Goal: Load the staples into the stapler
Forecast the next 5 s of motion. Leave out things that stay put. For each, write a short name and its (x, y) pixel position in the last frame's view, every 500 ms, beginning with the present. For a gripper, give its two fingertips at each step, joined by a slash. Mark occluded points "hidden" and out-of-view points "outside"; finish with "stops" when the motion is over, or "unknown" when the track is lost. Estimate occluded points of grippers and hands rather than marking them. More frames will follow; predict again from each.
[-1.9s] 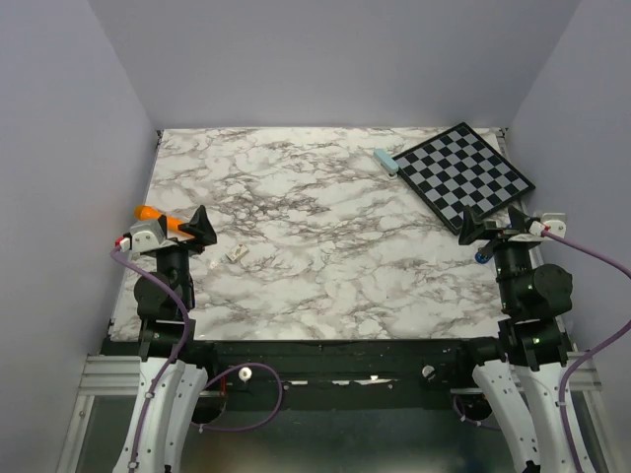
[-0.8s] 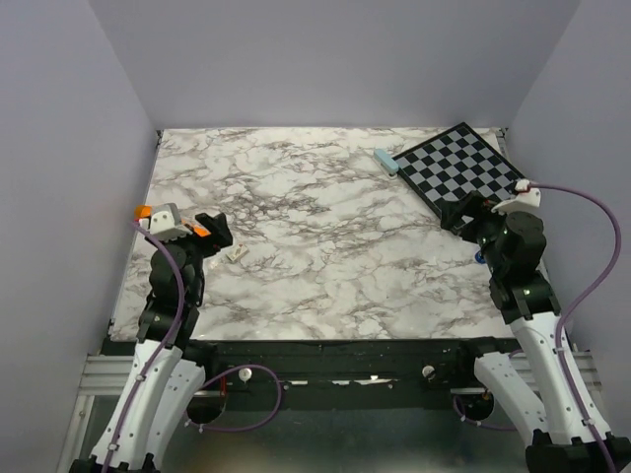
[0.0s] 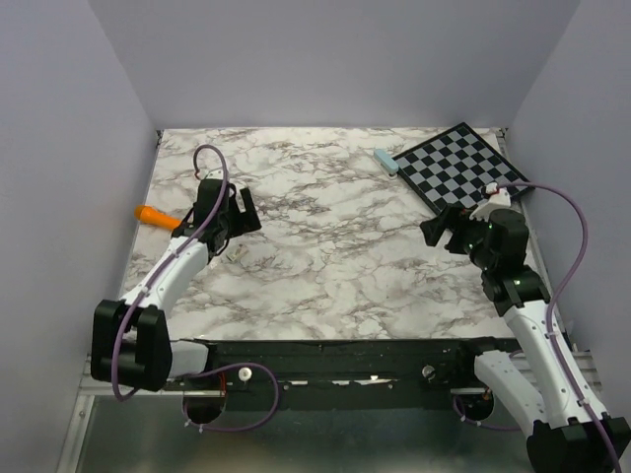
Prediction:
white staple box sleeve: (237, 253) (237, 253) (237, 253) (257, 257) (290, 258) (318, 258) stops
robot's left gripper: (226, 227)/(256, 219) (226, 238)/(255, 232) (233, 247)/(261, 241) (248, 259)/(274, 250) (284, 261)/(307, 249) (322, 263)/(344, 250) (323, 241)/(345, 232) (288, 243)/(308, 235) (301, 250)/(312, 246) (305, 253)/(314, 250) (309, 254)/(315, 251)
robot's right gripper: (424, 224)/(453, 227) (416, 235)/(443, 238) (416, 234)/(443, 237) (416, 234)/(443, 236) (415, 234)/(442, 236) (413, 236)/(439, 237) (388, 250)/(412, 254) (347, 260)/(365, 268) (334, 255)/(347, 263) (331, 256)/(341, 262) (330, 256)/(337, 261)

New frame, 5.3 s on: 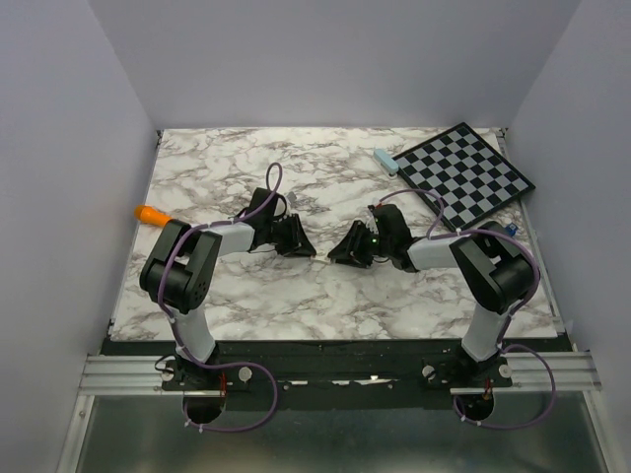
robot's right gripper: (329, 256)/(336, 260) (329, 256)/(336, 261) (335, 259)/(336, 260) (338, 259)/(338, 259) (341, 257)/(341, 257) (340, 256)/(340, 256) (332, 254)/(346, 256) (335, 257)/(347, 261) (332, 253)/(341, 257) stops

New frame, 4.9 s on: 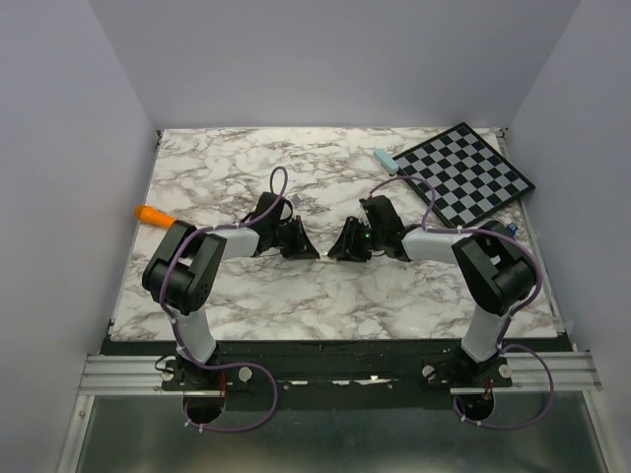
robot's right gripper: (329, 255)/(338, 258) (337, 257)/(343, 258) (341, 258)/(341, 258) (346, 258)/(346, 258) (347, 256)/(350, 256) (343, 256)/(346, 257) (344, 261)/(345, 261) (344, 262)/(345, 263) stops

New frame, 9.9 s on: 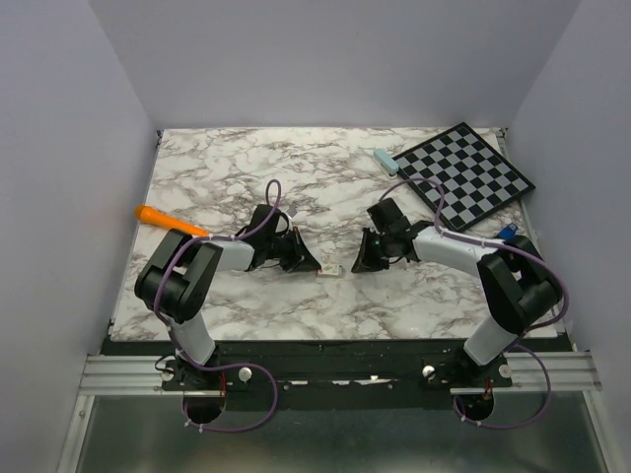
white staple box sleeve: (328, 271) (328, 273) (328, 273) (329, 273) (332, 274) (332, 275) (333, 275) (333, 275) (315, 270) (275, 260) (253, 256)
tray of grey staples: (333, 271) (333, 273) (333, 273) (334, 273) (336, 274) (337, 275) (338, 275) (341, 275) (347, 276) (351, 278) (353, 280)
robot's left gripper: (321, 266)/(321, 266) (321, 267)/(321, 267) (321, 268)/(321, 268) (320, 268)/(320, 268) (318, 270)/(320, 269) (319, 268)/(324, 265) (324, 274)/(329, 271) (326, 272)/(326, 272) (314, 271)/(314, 271) (269, 259)/(269, 259) (235, 260)/(243, 251)
robot's right gripper: (353, 270)/(353, 270) (341, 268)/(346, 270) (339, 272)/(342, 273) (342, 273)/(342, 273) (348, 273)/(348, 273) (348, 273)/(348, 273) (348, 274)/(348, 274) (353, 275)/(353, 275) (361, 276)/(361, 276) (364, 277)/(364, 277) (358, 262)/(383, 262)

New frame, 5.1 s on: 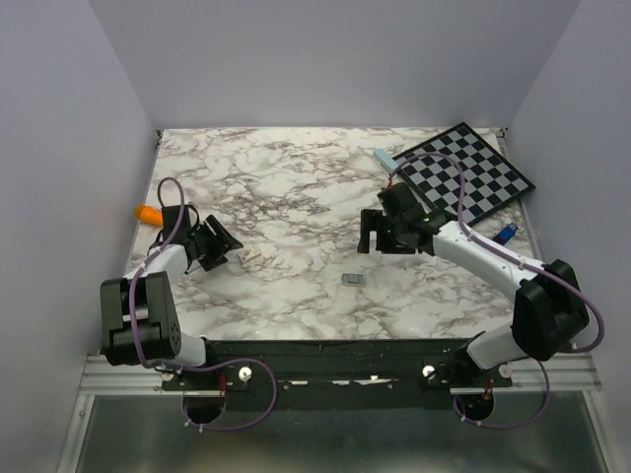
blue stapler: (496, 243) (496, 243) (496, 243) (493, 250) (470, 249) (401, 230) (321, 232) (308, 249) stops
robot's left gripper: (227, 257)/(241, 244) (201, 242)/(228, 229) (200, 239)/(229, 228) (209, 238)/(238, 229) (216, 238)/(244, 229) (235, 233)/(263, 230) (239, 229)/(268, 234) (246, 219)/(273, 227) (280, 209)/(301, 230) (313, 220)/(321, 250) (328, 231)/(330, 255)
robot's right gripper: (361, 249)/(391, 250) (467, 220)/(493, 242) (492, 232)/(512, 250) (490, 244)/(496, 250) (476, 250)/(483, 255) (395, 230)/(403, 228) (327, 239)/(330, 232) (314, 259)/(321, 236) (360, 224)/(386, 211) (379, 244)/(404, 234) (381, 247)/(406, 236)

